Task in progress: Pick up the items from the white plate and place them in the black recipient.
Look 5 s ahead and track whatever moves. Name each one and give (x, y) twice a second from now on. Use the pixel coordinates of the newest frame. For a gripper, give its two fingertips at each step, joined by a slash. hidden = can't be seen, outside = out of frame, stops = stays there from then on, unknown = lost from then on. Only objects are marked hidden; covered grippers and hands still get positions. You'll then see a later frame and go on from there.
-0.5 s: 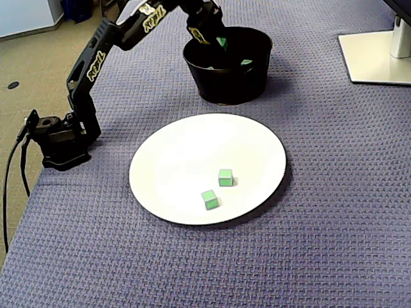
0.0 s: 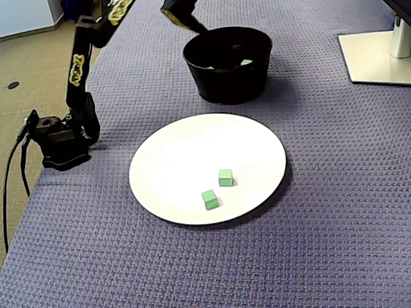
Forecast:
green cube: (225, 178) (225, 178) (225, 178) (225, 178) (222, 177) (216, 175) hidden (219, 21) (231, 65) stops
gripper: (210, 40)/(238, 10) (202, 124)/(249, 116) (206, 167)/(255, 169) (208, 179)/(243, 179) (213, 181)/(220, 180) (205, 165)/(207, 165) outside (223, 30)/(223, 29) (215, 35)/(219, 20) (152, 106)/(186, 87) (172, 189)/(219, 174)

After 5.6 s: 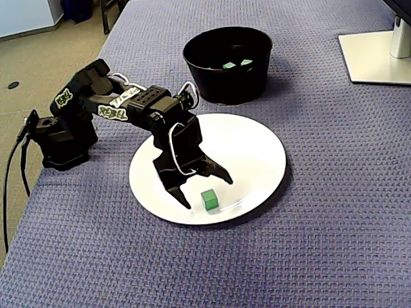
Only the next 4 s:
green cube: (210, 200) (208, 200) (197, 183) (183, 77) (201, 13) (211, 51) (208, 71) stops
gripper: (190, 209)/(226, 199) (195, 214)/(215, 208) (200, 214)/(202, 213) (172, 77)/(174, 74) outside (234, 56)/(233, 53) (207, 20)/(205, 6) (160, 101)/(163, 93) (134, 145)/(134, 144)

